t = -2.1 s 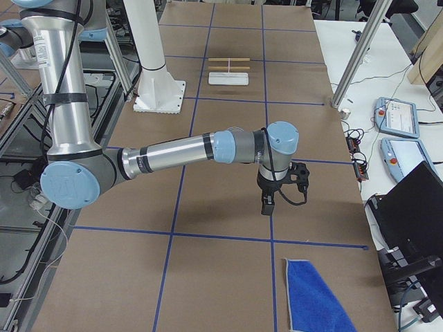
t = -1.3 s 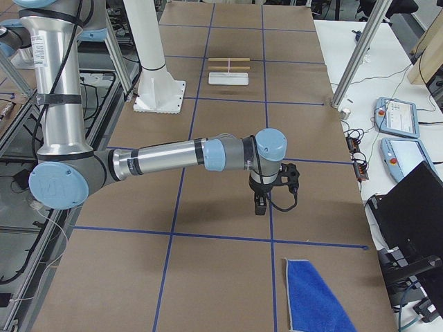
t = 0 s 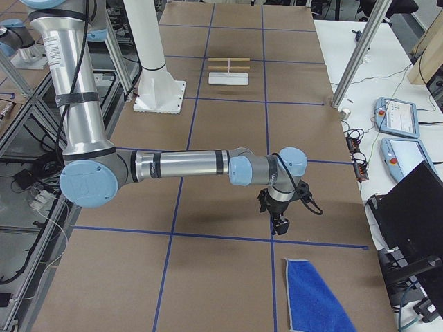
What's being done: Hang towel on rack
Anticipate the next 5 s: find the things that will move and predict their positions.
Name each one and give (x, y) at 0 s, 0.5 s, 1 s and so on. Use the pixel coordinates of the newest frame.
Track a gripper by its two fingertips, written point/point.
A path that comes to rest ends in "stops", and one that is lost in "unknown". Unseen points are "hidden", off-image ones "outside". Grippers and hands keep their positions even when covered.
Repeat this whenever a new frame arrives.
blue towel: (314, 302) (314, 302) (314, 302) (314, 302) (314, 302) (314, 302) (314, 302) (314, 302) (303, 257) (291, 211) (270, 151)
robot's left gripper: (252, 6)/(250, 9) (252, 6)/(250, 10) (253, 7)/(251, 11) (253, 7)/(251, 11) (253, 7)/(251, 11) (253, 7)/(251, 11) (253, 7)/(252, 11) (253, 7)/(252, 11) (258, 8)/(257, 12) (264, 14)/(264, 18) (263, 25)/(268, 27)
robot's right gripper: (262, 213)/(274, 233) (271, 234)/(286, 253) (273, 240)/(289, 254) (275, 246)/(292, 259) (277, 253)/(294, 265) (280, 258)/(293, 268) (289, 262)/(291, 263) (293, 259)/(294, 259) (299, 227)/(299, 228) (297, 175)/(298, 176) (277, 113)/(277, 113)

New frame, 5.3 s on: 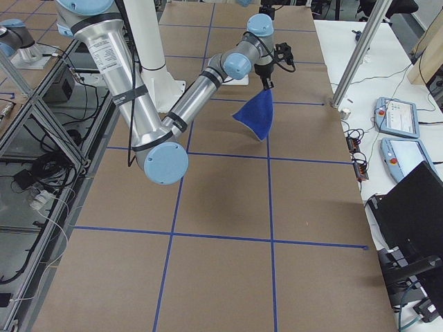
blue towel: (257, 114) (254, 101) (251, 89) (249, 81) (248, 77) (247, 74) (246, 72) (245, 72) (244, 72) (239, 73) (233, 74)
robot's left gripper: (260, 31)/(266, 32) (257, 37)/(266, 37) (251, 48)/(264, 47) (249, 52)/(264, 51) (246, 55)/(262, 52) (245, 58)/(261, 54) (243, 59)/(259, 55) (249, 60)/(254, 59) (251, 59)/(251, 59) (250, 58)/(251, 58) (239, 60)/(239, 60)
robot's right gripper: (266, 88)/(266, 89) (258, 69)/(258, 70) (254, 59)/(254, 59) (253, 53)/(253, 54) (254, 50)/(254, 50) (251, 47)/(251, 47) (250, 45)/(250, 45) (249, 44)/(249, 44) (249, 45)/(249, 45) (247, 39)/(247, 51) (242, 44)/(242, 61)

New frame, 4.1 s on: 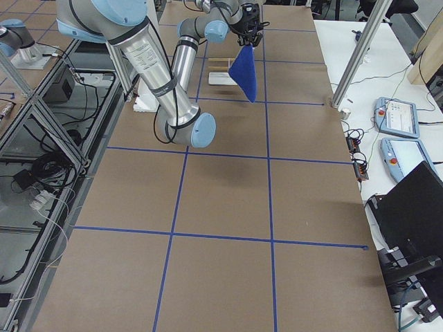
blue towel: (244, 72) (238, 73) (232, 74) (229, 74) (228, 74) (230, 71) (235, 68) stops
robot's left gripper: (251, 58)/(251, 58) (250, 58)/(250, 58) (238, 60)/(238, 60) (230, 60)/(230, 60) (230, 58)/(230, 58) (233, 52)/(233, 52) (238, 45)/(238, 44) (238, 44)/(238, 44) (238, 47)/(238, 46) (238, 49)/(239, 48) (237, 50)/(243, 47)
robot's right gripper: (249, 44)/(249, 46) (247, 38)/(247, 52) (242, 45)/(242, 61) (242, 50)/(242, 66) (244, 52)/(244, 68) (246, 54)/(246, 70) (249, 62)/(249, 78) (251, 65)/(251, 81) (252, 66)/(252, 82) (252, 69)/(252, 85) (253, 72)/(253, 88)

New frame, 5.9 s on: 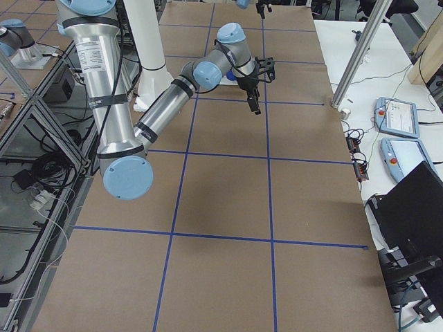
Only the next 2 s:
robot's left gripper: (262, 23)/(268, 17) (268, 10)/(269, 7) (271, 1)/(270, 5) outside/(267, 4) outside/(259, 3)
robot's right gripper: (257, 97)/(258, 113) (257, 114)/(259, 131) (257, 128)/(260, 145) (257, 154)/(260, 173) (247, 167)/(248, 188)

